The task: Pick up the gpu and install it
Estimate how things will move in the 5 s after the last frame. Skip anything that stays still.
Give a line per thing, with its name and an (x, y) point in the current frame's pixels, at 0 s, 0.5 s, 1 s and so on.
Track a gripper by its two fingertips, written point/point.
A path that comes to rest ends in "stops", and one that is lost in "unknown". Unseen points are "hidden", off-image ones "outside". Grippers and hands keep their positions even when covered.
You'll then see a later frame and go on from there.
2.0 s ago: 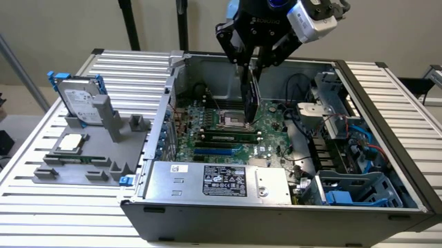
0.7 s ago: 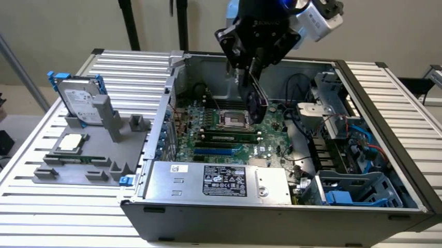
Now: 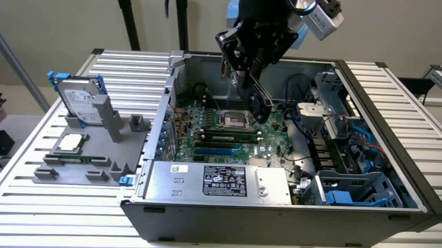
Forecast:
graphics card with black cooler: (249, 92) (249, 92) (249, 92) (248, 92) (247, 93) (247, 93) (246, 94) (245, 95) (244, 96) (244, 98) (243, 100)
gripper: (251, 82)/(243, 84) (251, 83)/(243, 85) (251, 83)/(243, 86) (250, 84)/(244, 88) (250, 86)/(244, 89) (250, 87)/(244, 91) (249, 88)/(245, 93) (248, 90)/(245, 95) (248, 92)/(245, 97) (247, 93)/(245, 99) (247, 95)/(245, 101)

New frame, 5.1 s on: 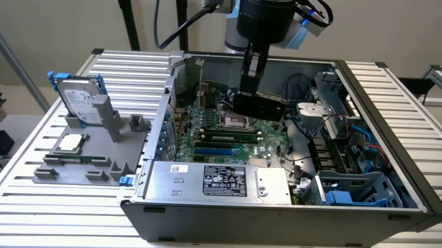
graphics card with black cooler: (243, 101) (239, 105) (234, 108) (233, 111) (231, 114) (227, 117) (223, 120) (220, 123) (217, 127) (215, 129) (213, 130)
gripper: (246, 96)/(245, 102) (242, 99)/(241, 105) (238, 102)/(237, 108) (238, 105)/(237, 110) (235, 108)/(235, 114) (232, 112)/(231, 118) (228, 116)/(227, 122) (224, 119)/(223, 125) (221, 122)/(221, 128) (219, 124)/(219, 130) (218, 125)/(218, 131)

